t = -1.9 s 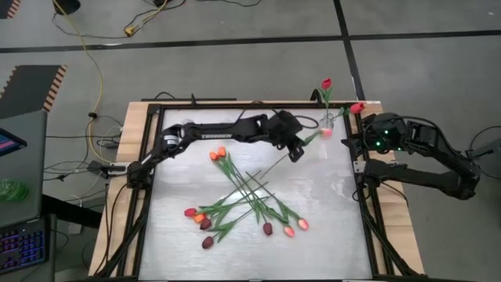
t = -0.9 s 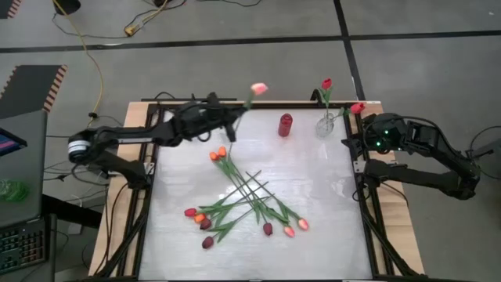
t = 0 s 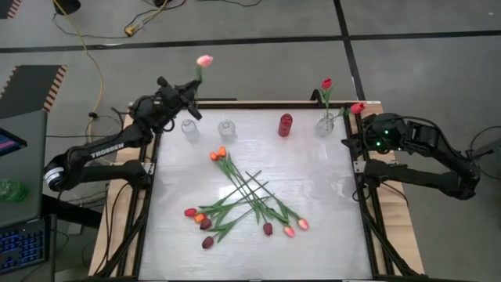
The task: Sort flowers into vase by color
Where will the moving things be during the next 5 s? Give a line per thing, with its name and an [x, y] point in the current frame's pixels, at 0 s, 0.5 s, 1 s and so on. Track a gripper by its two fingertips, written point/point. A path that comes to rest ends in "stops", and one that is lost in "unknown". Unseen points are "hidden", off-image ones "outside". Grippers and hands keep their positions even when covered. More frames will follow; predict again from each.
pink tulip: [199, 85] [194, 89] [189, 93] [186, 96] [190, 103] stops
robot's left gripper: [198, 80]/[198, 80] [182, 85]/[182, 85] [183, 89]/[183, 89] [184, 91]/[186, 92] [180, 89]/[186, 93] [188, 98]/[192, 103] [196, 108]/[199, 115] [200, 113]/[202, 120] [202, 118]/[204, 124] [204, 123]/[206, 130] [205, 124]/[207, 131]
robot's right gripper: [340, 142]/[348, 137] [340, 141]/[348, 137] [341, 140]/[349, 135] [341, 140]/[349, 135] [341, 140]/[348, 135] [334, 139]/[341, 134] [317, 157]/[323, 151] [301, 188]/[307, 179] [285, 203]/[289, 194] [283, 210]/[287, 200] [282, 211]/[286, 201]

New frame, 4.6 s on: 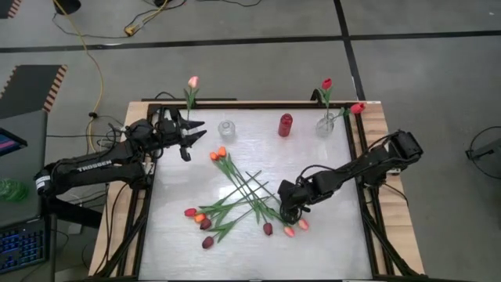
pink tulip: [278, 201] [278, 201] [278, 202] [277, 201] [278, 200] [281, 197] [279, 187] [276, 175] [270, 162] [250, 161] [244, 164]
orange tulip: [231, 179] [231, 179] [231, 179] [231, 179] [231, 179] [231, 179] [227, 183] [225, 186] stops
orange tulip: [238, 175] [238, 175] [238, 175] [238, 175] [238, 175] [238, 175] [233, 180] [229, 183] stops
dark purple tulip: [233, 223] [233, 223] [233, 223] [233, 223] [233, 223] [233, 223] [228, 219] [221, 215] stops
dark purple tulip: [253, 201] [253, 201] [253, 201] [253, 201] [253, 201] [253, 201] [247, 205] [215, 219] [209, 217] stops
robot's left gripper: [205, 123]/[207, 130] [205, 124]/[207, 131] [205, 124]/[207, 131] [205, 124]/[207, 131] [205, 124]/[207, 131] [205, 124]/[207, 131] [205, 125]/[207, 131] [206, 128]/[207, 135] [207, 131]/[208, 137] [225, 146]/[224, 151] [237, 156]/[236, 161]
robot's right gripper: [283, 211]/[287, 201] [282, 210]/[286, 200] [281, 210]/[285, 200] [281, 210]/[284, 202] [283, 206]/[284, 205] [288, 202]/[288, 201] [291, 192]/[291, 190] [280, 174]/[279, 173] [275, 158]/[274, 157] [256, 156]/[255, 155] [246, 160]/[245, 160]

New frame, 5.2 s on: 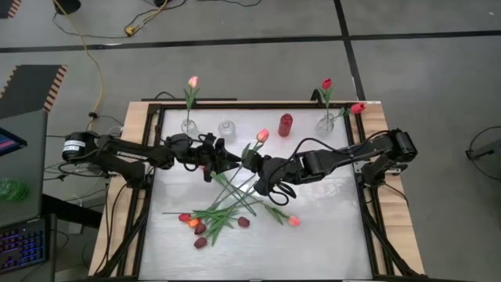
pink tulip: [242, 164] [241, 164] [241, 164] [240, 164] [240, 164] [225, 144] [208, 119] [192, 99] [184, 98] [175, 98] [179, 101]
robot's left gripper: [242, 160]/[240, 164] [243, 163]/[242, 168] [243, 165]/[241, 169] [242, 167]/[242, 167] [242, 166]/[242, 167] [244, 152]/[244, 153] [230, 123]/[230, 124] [191, 99]/[191, 100] [176, 97]/[176, 97] [177, 95]/[177, 95] [182, 100]/[184, 101]
robot's right gripper: [245, 161]/[244, 160] [244, 161]/[244, 160] [242, 160]/[241, 160] [242, 160]/[241, 160] [244, 162]/[238, 159] [245, 161]/[242, 152] [271, 149]/[271, 136] [272, 152]/[274, 139] [268, 157]/[271, 146] [260, 163]/[263, 152] [258, 166]/[261, 156]

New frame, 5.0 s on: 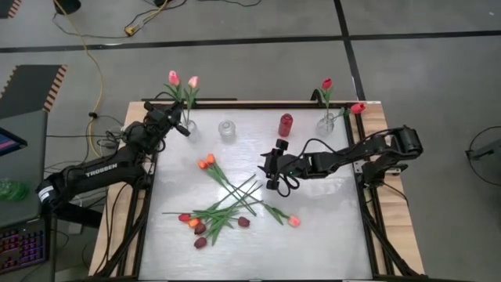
pink tulip: [268, 207] [268, 207] [268, 207] [268, 207] [268, 207] [268, 207] [268, 207] [269, 206] [274, 202] [281, 190] [278, 178]
dark purple tulip: [225, 216] [225, 216] [225, 216] [225, 216] [225, 216] [225, 216] [225, 216] [225, 216] [225, 217] [219, 216] [209, 215]
robot's left gripper: [182, 100]/[184, 101] [179, 102]/[185, 105] [181, 109]/[188, 113] [187, 115]/[192, 120] [192, 125]/[196, 131] [193, 126]/[197, 132] [193, 126]/[197, 132] [194, 127]/[198, 133] [198, 133]/[201, 139] [202, 143]/[204, 149] [203, 142]/[203, 148]
robot's right gripper: [258, 166]/[261, 156] [258, 165]/[261, 154] [264, 172]/[266, 161] [274, 194]/[276, 184] [276, 211]/[280, 202] [274, 212]/[277, 203] [273, 215]/[276, 206] [274, 212]/[275, 208] [279, 207]/[279, 205] [287, 189]/[287, 188] [285, 176]/[285, 174]

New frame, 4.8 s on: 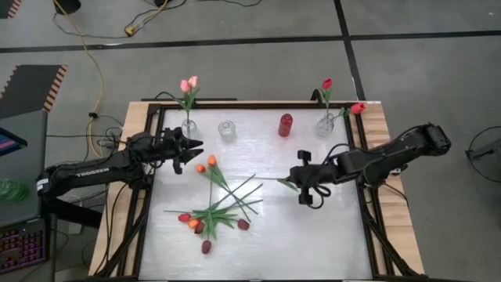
pink tulip: [283, 180] [272, 175] [268, 178] [267, 178] [268, 183] [268, 185] [268, 184] [268, 178] [267, 159] [256, 133] [226, 118]
robot's left gripper: [203, 143]/[203, 149] [208, 145]/[208, 150] [222, 159]/[222, 162] [247, 166]/[247, 170] [272, 178]/[272, 182] [275, 184]/[275, 186] [275, 184]/[275, 184] [275, 177]/[275, 177] [273, 159]/[273, 159] [265, 134]/[265, 134] [226, 106]/[226, 106]
robot's right gripper: [287, 180]/[287, 179] [280, 173]/[280, 171] [275, 172]/[274, 171] [273, 171]/[272, 170] [273, 175]/[272, 174] [272, 178]/[272, 178] [272, 179]/[271, 177] [275, 163]/[273, 159] [277, 157]/[275, 152] [279, 149]/[279, 143] [277, 144]/[278, 138]

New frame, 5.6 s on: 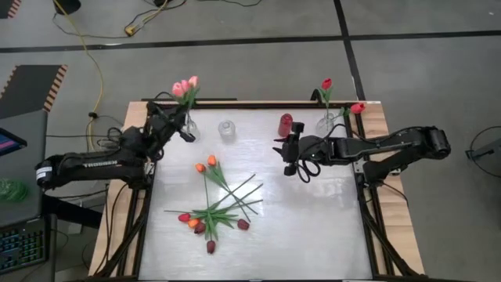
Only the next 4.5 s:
pink tulip: [182, 109] [176, 104] [175, 99] [174, 99] [178, 110] stops
robot's left gripper: [188, 102]/[188, 102] [178, 97]/[178, 97] [177, 94]/[177, 94] [176, 95]/[177, 95] [169, 94]/[176, 96] [165, 100]/[173, 102] [161, 106]/[170, 109] [170, 116]/[178, 120] [184, 133]/[189, 140] [193, 148]/[195, 156]
robot's right gripper: [273, 148]/[274, 141] [273, 148]/[274, 140] [273, 148]/[274, 140] [273, 148]/[274, 140] [273, 148]/[274, 140] [273, 148]/[274, 140] [272, 148]/[274, 141] [272, 148]/[274, 141] [269, 150]/[270, 143] [256, 157]/[257, 150]

